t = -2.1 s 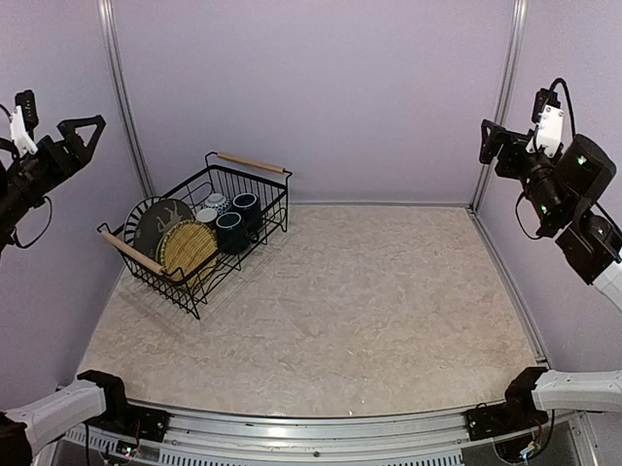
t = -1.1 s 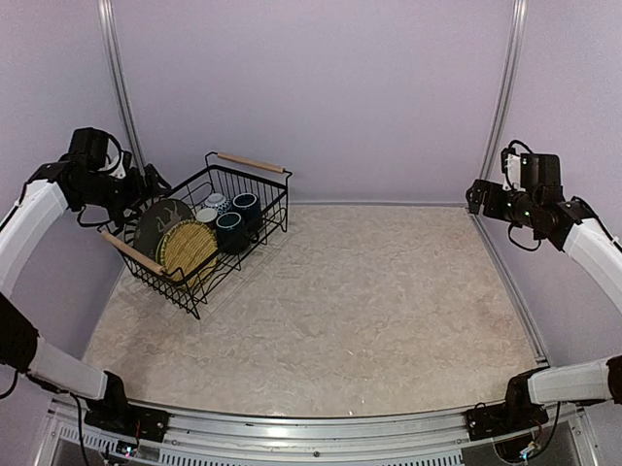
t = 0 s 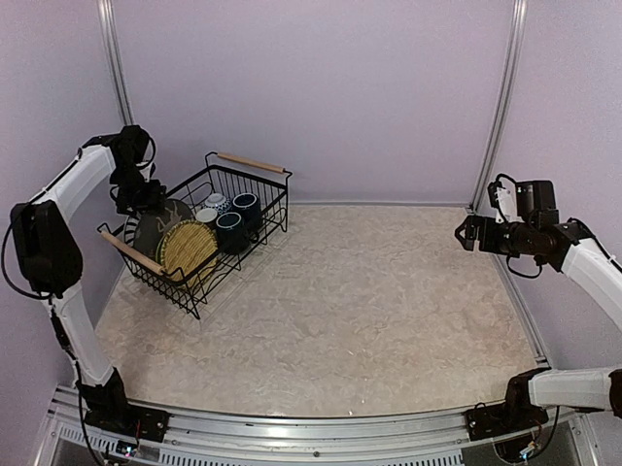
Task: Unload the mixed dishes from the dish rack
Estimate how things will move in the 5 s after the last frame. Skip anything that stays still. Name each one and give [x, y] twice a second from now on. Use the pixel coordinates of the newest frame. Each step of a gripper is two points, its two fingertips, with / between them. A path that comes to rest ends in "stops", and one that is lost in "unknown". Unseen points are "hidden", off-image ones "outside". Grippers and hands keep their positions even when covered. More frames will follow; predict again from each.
grey reindeer plate: [163, 234] [163, 234] [163, 233] [162, 232] [163, 228] [164, 224] [168, 220] [165, 196] [213, 183] [293, 219] [326, 242]
yellow woven plate: [188, 253] [188, 253] [188, 253] [188, 253] [188, 253] [190, 255] [206, 264] [210, 267] stops
robot's left gripper: [137, 214]/[164, 213] [139, 221]/[155, 220] [149, 221]/[161, 220] [151, 219]/[156, 220] [150, 219]/[155, 220] [149, 210]/[153, 211] [149, 210]/[152, 210] [143, 184]/[146, 183] [177, 172]/[179, 170] [271, 222]/[272, 220] [302, 231]/[303, 229]
robot's right gripper: [457, 232]/[490, 238] [456, 229]/[488, 235] [454, 225]/[485, 233] [453, 224]/[484, 231] [453, 223]/[483, 231] [453, 222]/[483, 231] [451, 221]/[481, 230] [440, 227]/[471, 235] [416, 224]/[442, 238] [370, 224]/[383, 238] [360, 245]/[365, 257]

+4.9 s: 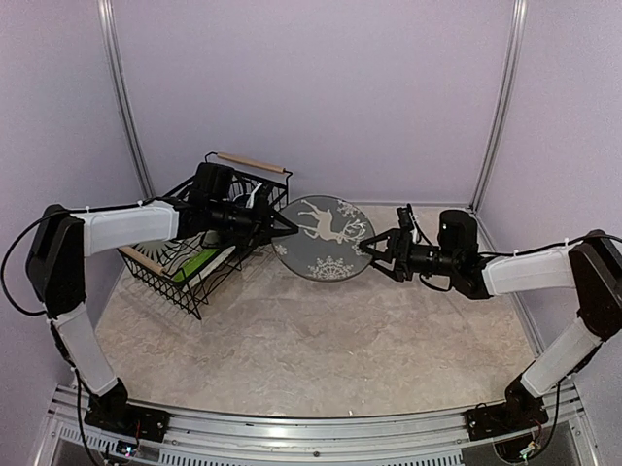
grey reindeer plate: [324, 239] [335, 250] [365, 270] [402, 286] stops
robot's left gripper: [295, 232]/[297, 230] [309, 235]/[310, 233] [276, 225]/[294, 205] [241, 219]/[266, 204] [180, 217]/[212, 207] [137, 213]/[171, 201] [112, 202]/[144, 189] [116, 219]/[147, 214] [126, 220]/[149, 215] [133, 219]/[148, 216] [137, 219]/[148, 218]
robot's right gripper: [360, 246]/[368, 260] [362, 249]/[362, 252] [391, 271]/[391, 273] [422, 293]/[423, 294] [423, 292]/[427, 298] [436, 284]/[451, 293] [435, 273]/[456, 282] [434, 265]/[455, 273] [431, 263]/[452, 270] [427, 265]/[449, 272] [426, 265]/[448, 272]

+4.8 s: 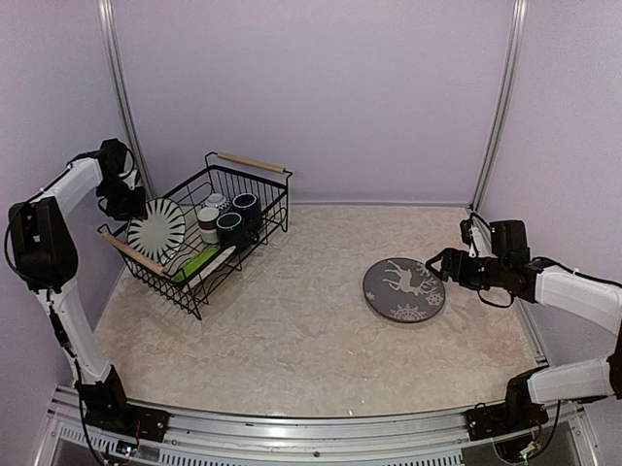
white plate with black stripes: [155, 231] [157, 232] [158, 233] [159, 234] [160, 234] [159, 235] [158, 233] [157, 232] [155, 230] [155, 220] [157, 197]
robot's left gripper: [136, 219]/[148, 217] [139, 220]/[153, 219] [147, 224]/[160, 223] [147, 222]/[158, 223] [149, 222]/[159, 224] [146, 220]/[158, 221] [147, 219]/[154, 220] [147, 219]/[154, 221] [141, 215]/[146, 217] [136, 204]/[138, 204] [119, 201]/[120, 201]
robot's right gripper: [427, 265]/[448, 272] [425, 265]/[447, 273] [424, 267]/[446, 275] [423, 271]/[445, 279] [421, 271]/[443, 279] [420, 272]/[441, 280] [419, 272]/[441, 281] [418, 272]/[440, 281] [416, 269]/[438, 278] [411, 270]/[433, 277] [403, 268]/[426, 275]

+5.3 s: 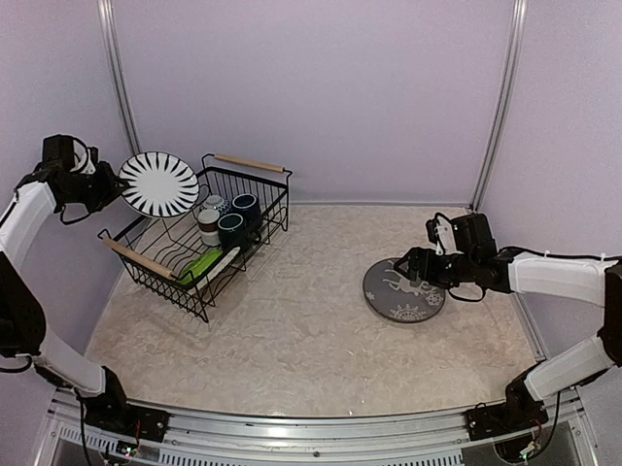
white plate with black stripes: [158, 184] [211, 179] [251, 199] [282, 230] [288, 244] [295, 256] [338, 269] [379, 271] [404, 278] [405, 282] [410, 285]
robot's left gripper: [127, 186]/[128, 185] [176, 181]/[176, 180] [220, 203]/[221, 201] [244, 222]/[245, 220] [253, 231]/[255, 230] [252, 238]/[265, 227] [240, 230]/[261, 211] [236, 225]/[257, 206] [236, 224]/[257, 205] [237, 224]/[256, 204] [226, 222]/[249, 204]
robot's right gripper: [395, 267]/[418, 274] [378, 255]/[397, 268] [355, 218]/[366, 237] [327, 218]/[335, 235] [316, 241]/[319, 245] [322, 247]/[323, 249] [367, 266]/[368, 269] [423, 271]/[424, 274] [430, 278]/[431, 281] [430, 279]/[434, 286] [430, 276]/[442, 291]

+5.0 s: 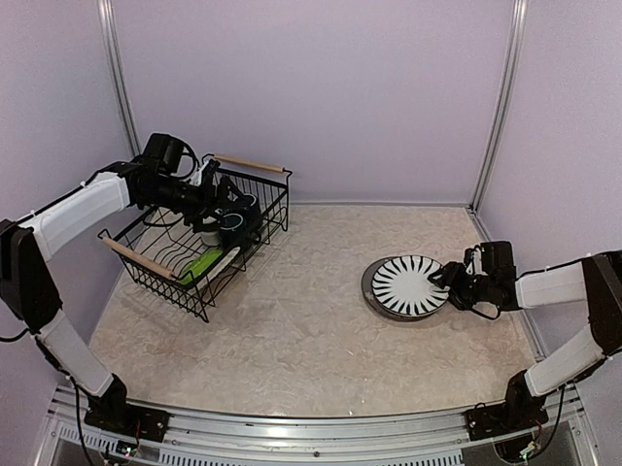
robot's left gripper: [227, 223]/[250, 204] [204, 216]/[234, 204] [189, 217]/[223, 209] [184, 236]/[219, 232] [169, 245]/[195, 221] [168, 238]/[198, 226] [169, 258]/[196, 262] [173, 257]/[195, 268] [176, 263]/[197, 275] stops
robot's right gripper: [430, 277]/[442, 292] [424, 274]/[444, 289] [419, 277]/[449, 289] [422, 273]/[455, 282] [419, 274]/[452, 282] [414, 272]/[446, 280] [408, 258]/[440, 265] stops

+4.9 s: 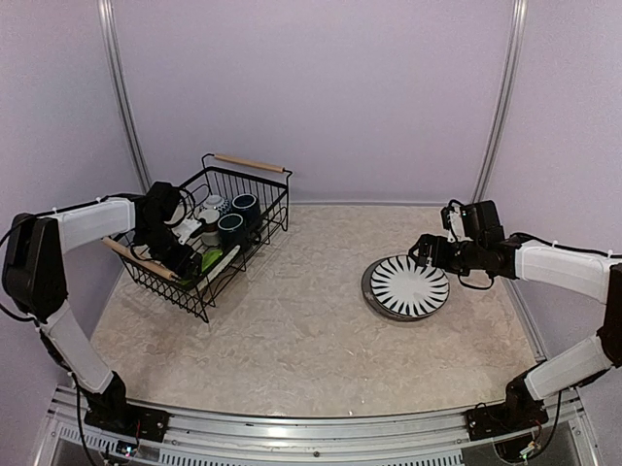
green plate: [200, 266] [196, 262] [193, 259] [190, 253] [190, 250] [190, 249] [185, 237] [179, 212] [217, 207] [258, 215] [281, 241]
robot's left gripper: [177, 263]/[199, 277] [176, 262]/[194, 272] [176, 255]/[191, 263] [174, 248]/[187, 254] [180, 246]/[184, 248] [177, 244]/[179, 245] [173, 235]/[174, 236] [163, 214]/[165, 215] [192, 198]/[193, 197] [239, 223]/[240, 222] [260, 246]/[261, 245]
robot's right gripper: [409, 253]/[440, 261] [408, 252]/[439, 260] [407, 250]/[437, 259] [405, 250]/[435, 259] [403, 250]/[432, 260] [402, 251]/[432, 260] [405, 253]/[435, 261] [414, 250]/[447, 260] [406, 244]/[435, 257] [321, 241]/[340, 254] [298, 237]/[306, 246]

